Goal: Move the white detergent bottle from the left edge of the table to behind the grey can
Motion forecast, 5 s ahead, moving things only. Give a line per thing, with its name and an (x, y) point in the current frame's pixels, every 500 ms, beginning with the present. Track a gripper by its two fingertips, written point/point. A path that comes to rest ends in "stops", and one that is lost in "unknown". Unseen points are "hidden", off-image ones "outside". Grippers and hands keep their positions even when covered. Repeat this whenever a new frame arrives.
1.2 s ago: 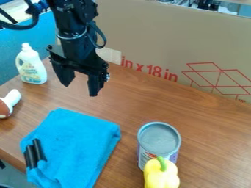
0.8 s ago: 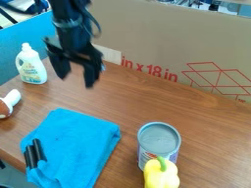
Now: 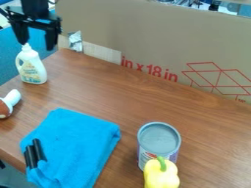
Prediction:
white detergent bottle: (31, 66) (31, 66) (31, 66) (31, 66) (30, 66) (28, 66) (48, 66) (91, 68) (116, 79) (136, 89) (135, 89)
black robot gripper: (23, 44)/(50, 50) (13, 41)/(39, 47) (8, 46)/(33, 51) (10, 50)/(34, 53) (14, 52)/(34, 54) (17, 53)/(27, 53) (36, 51)/(47, 52) (81, 51)/(93, 52) (108, 63)/(118, 65) (128, 73)/(139, 76) (123, 72)/(140, 76)

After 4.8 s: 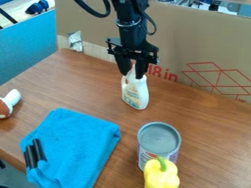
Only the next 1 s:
black robot gripper: (125, 75)/(139, 78) (119, 66)/(142, 72) (63, 67)/(89, 77)

